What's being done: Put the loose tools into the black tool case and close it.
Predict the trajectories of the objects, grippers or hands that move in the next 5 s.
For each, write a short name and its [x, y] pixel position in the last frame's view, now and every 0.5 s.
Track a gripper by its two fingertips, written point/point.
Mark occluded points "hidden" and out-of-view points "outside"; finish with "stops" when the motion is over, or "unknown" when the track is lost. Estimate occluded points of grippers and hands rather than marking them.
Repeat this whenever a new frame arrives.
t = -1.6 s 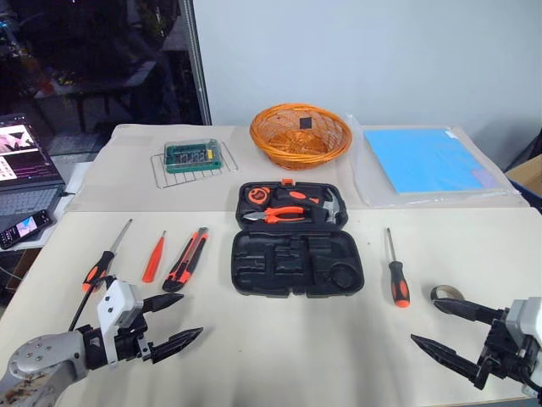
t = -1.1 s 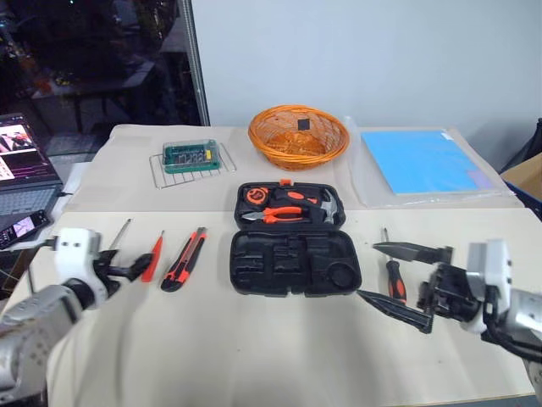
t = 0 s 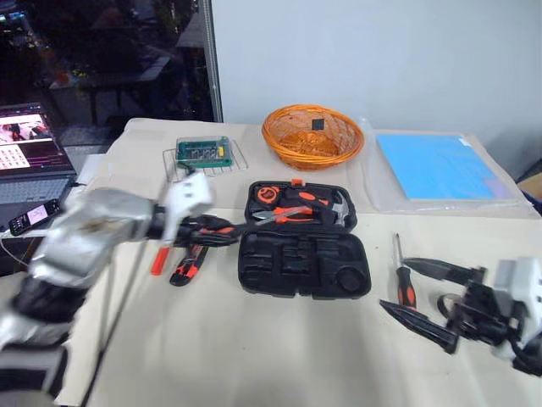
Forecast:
black tool case: [303, 241] [299, 239] [296, 238] [295, 238] [294, 237] [296, 238] [288, 237] [297, 239] [295, 240] [291, 241] [290, 242]
black and orange screwdriver: [241, 226] [260, 231] [275, 234] [273, 234] [271, 235] [273, 235] [264, 235] [271, 237] [269, 238] stops
black and orange screwdriver: [405, 282] [402, 279] [399, 276] [398, 276] [397, 276] [393, 267] [343, 217] [322, 248] [317, 252] [314, 253] [312, 254]
orange and black utility knife: [193, 255] [191, 256] [190, 257] [189, 258] [188, 259] [188, 258] [181, 259] [189, 256] [187, 256] stops
roll of black tape: [453, 307] [451, 304] [449, 301] [448, 300] [447, 298] hidden [441, 294] [453, 302] [450, 300] [446, 298] hidden
left gripper: [232, 224]/[239, 240] [250, 227]/[251, 239] [268, 231]/[265, 242] [286, 239]/[283, 265] [305, 248]/[302, 288] [296, 249]/[295, 291] [243, 251]/[247, 290] [222, 254]/[232, 293] [220, 252]/[231, 290] [217, 248]/[227, 284] [194, 252]/[207, 278]
right gripper: [401, 260]/[379, 302] [413, 262]/[387, 304] [424, 266]/[396, 304] [433, 277]/[402, 296] [442, 287]/[408, 289] [406, 268]/[389, 270] [342, 217]/[342, 227] [327, 244]/[325, 254] [322, 235]/[321, 243] [315, 230]/[314, 235] [315, 249]/[313, 265]

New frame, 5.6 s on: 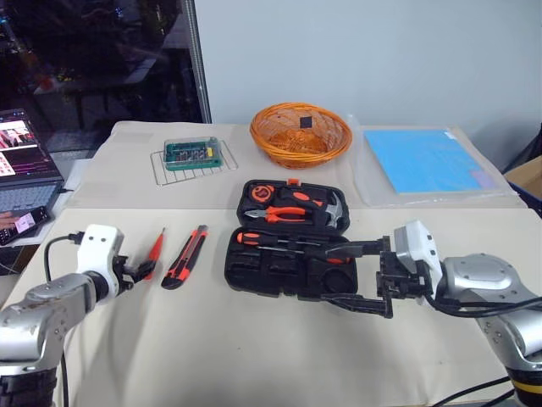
black and orange screwdriver: [268, 240] [271, 239] [272, 238] [270, 238] [268, 238] [270, 238] [274, 237] [274, 238] [274, 238] [276, 238] [279, 238]
orange voltage tester pen: [154, 256] [194, 248] [266, 248] [268, 253] [265, 254] [265, 253] [268, 253] [268, 254] [267, 254] [270, 254] [272, 254]
orange and black utility knife: [185, 258] [188, 257] [188, 256] [186, 256] [185, 257] [186, 256] [189, 256] [189, 256] [189, 256] [195, 248] [221, 219]
left gripper: [140, 264]/[156, 264] [182, 252]/[188, 260] [248, 241]/[249, 254] [256, 247]/[256, 257] [251, 248]/[251, 259] [246, 244]/[245, 254] [255, 243]/[254, 249] [268, 234]/[268, 241] [242, 231]/[252, 240] [184, 244]/[211, 255] [210, 220]/[225, 236]
right gripper: [325, 252]/[320, 297] [334, 241]/[324, 285] [355, 238]/[338, 283] [368, 248]/[349, 293] [368, 251]/[351, 297] [368, 252]/[351, 299] [366, 252]/[349, 299] [364, 252]/[348, 299] [360, 249]/[343, 295] [356, 243]/[338, 288] [365, 246]/[348, 291]

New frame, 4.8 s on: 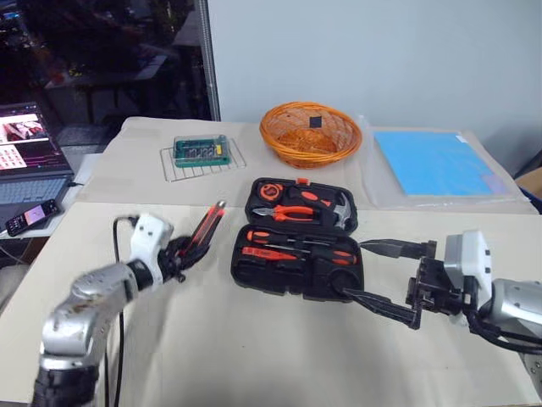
orange and black utility knife: [200, 235] [242, 239] [272, 268] [279, 278] [281, 282] [281, 284] stops
roll of black tape: hidden hidden [452, 303] [452, 303] [452, 303] [452, 302] [451, 302] [451, 301] [456, 293] [359, 281] [345, 285]
left gripper: [190, 237]/[209, 247] [229, 238]/[239, 253] [258, 265]/[260, 280] [267, 271]/[267, 282] [273, 268]/[273, 274] [284, 266]/[285, 279] [297, 261]/[301, 290] [311, 256]/[317, 301] [315, 261]/[321, 309] [252, 265]/[257, 307] [239, 267]/[246, 308]
right gripper: [359, 244]/[342, 290] [373, 250]/[354, 295] [385, 256]/[363, 302] [387, 256]/[364, 302] [385, 254]/[363, 299] [400, 264]/[379, 300] [426, 281]/[407, 303] [452, 298]/[435, 305] [449, 293]/[438, 298] [354, 282]/[348, 291] [343, 289]/[337, 298]

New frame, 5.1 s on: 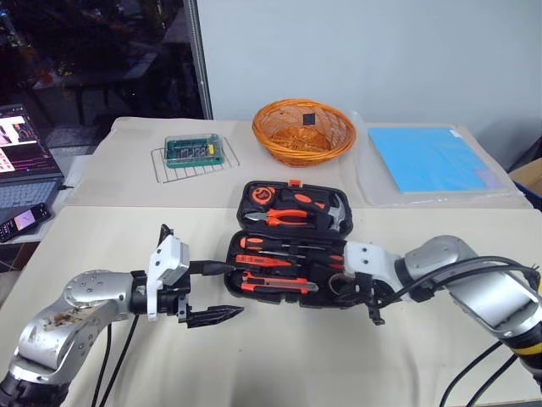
black tool case: [293, 246] [293, 248] [292, 249] [296, 243] [296, 224] [295, 238] [294, 248] [292, 242] [289, 236] [286, 235] [283, 234]
black and orange screwdriver: [270, 244] [270, 246] [269, 247] [272, 242] [274, 231] [273, 234] [272, 237] hidden hidden hidden hidden
black and orange screwdriver: [318, 259] [318, 261] [317, 263] [319, 257] [318, 240] [318, 247] [318, 254] hidden hidden hidden hidden
orange voltage tester pen: [265, 261] [265, 263] [263, 264] [267, 258] [269, 246] [267, 249] [265, 252] hidden hidden hidden hidden
orange and black utility knife: [276, 284] [276, 286] [274, 286] [278, 280] [281, 265] [276, 270] [273, 274] hidden hidden hidden hidden
roll of black tape: [342, 286] [342, 290] [339, 293] [343, 285] [344, 265] [341, 274] [338, 282] hidden hidden hidden hidden
left gripper: [236, 268]/[244, 309] [234, 241]/[253, 270] [232, 205]/[264, 220] [237, 193]/[257, 201] [240, 185]/[254, 196] [232, 203]/[241, 215] [228, 220]/[233, 231] [242, 230]/[244, 239] [256, 240]/[255, 247] stops
right gripper: [340, 291]/[335, 299] [350, 258]/[338, 269] [359, 218]/[340, 231] [360, 208]/[343, 216] [346, 196]/[337, 202] [362, 222]/[354, 231] [372, 245]/[364, 257] [355, 257]/[350, 265] [339, 269]/[336, 274] [315, 270]/[312, 274] [295, 266]/[290, 270]

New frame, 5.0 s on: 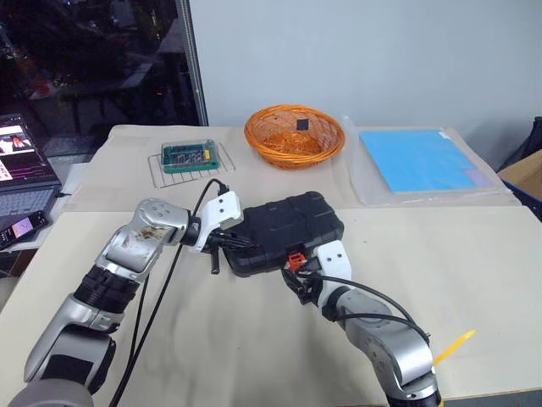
left gripper: [258, 243]/[256, 247] [257, 243]/[255, 247] [260, 243]/[258, 247] [262, 243]/[260, 247] [264, 242]/[263, 247] [267, 244]/[266, 248] [269, 245]/[268, 248] stops
right gripper: [295, 266]/[290, 270] [293, 264]/[288, 267] [295, 264]/[291, 267] [297, 262]/[292, 266] [297, 259]/[293, 262] [304, 254]/[300, 258] [306, 250]/[303, 253] [307, 240]/[303, 243] [307, 247]/[304, 250] [308, 253]/[304, 256] [307, 258]/[302, 260]

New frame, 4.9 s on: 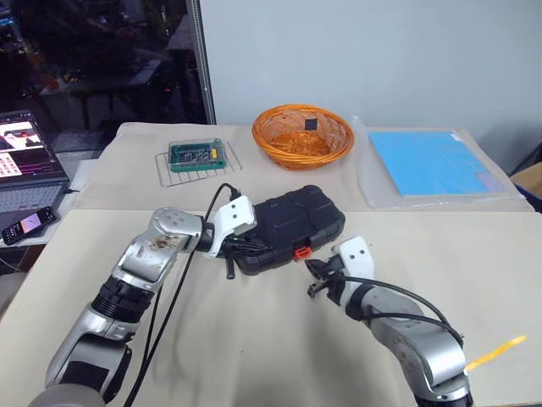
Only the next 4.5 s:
black tool case: [286, 230] [283, 228] [279, 226] [268, 223] stops
left gripper: [270, 245]/[268, 249] [271, 245]/[269, 249] [270, 243]/[269, 247] [266, 247]/[264, 252] [281, 259]/[280, 264] [272, 241]/[270, 245] [266, 232]/[264, 237] [266, 234]/[264, 238] [269, 236]/[267, 241] [275, 241]/[274, 247]
right gripper: [308, 259]/[305, 261] [304, 255]/[300, 258] [300, 252]/[297, 254] [294, 236]/[290, 239] [297, 231]/[294, 234] [308, 241]/[304, 244] [303, 245]/[299, 248] [295, 243]/[291, 246] [291, 237]/[287, 240] [284, 224]/[280, 228]

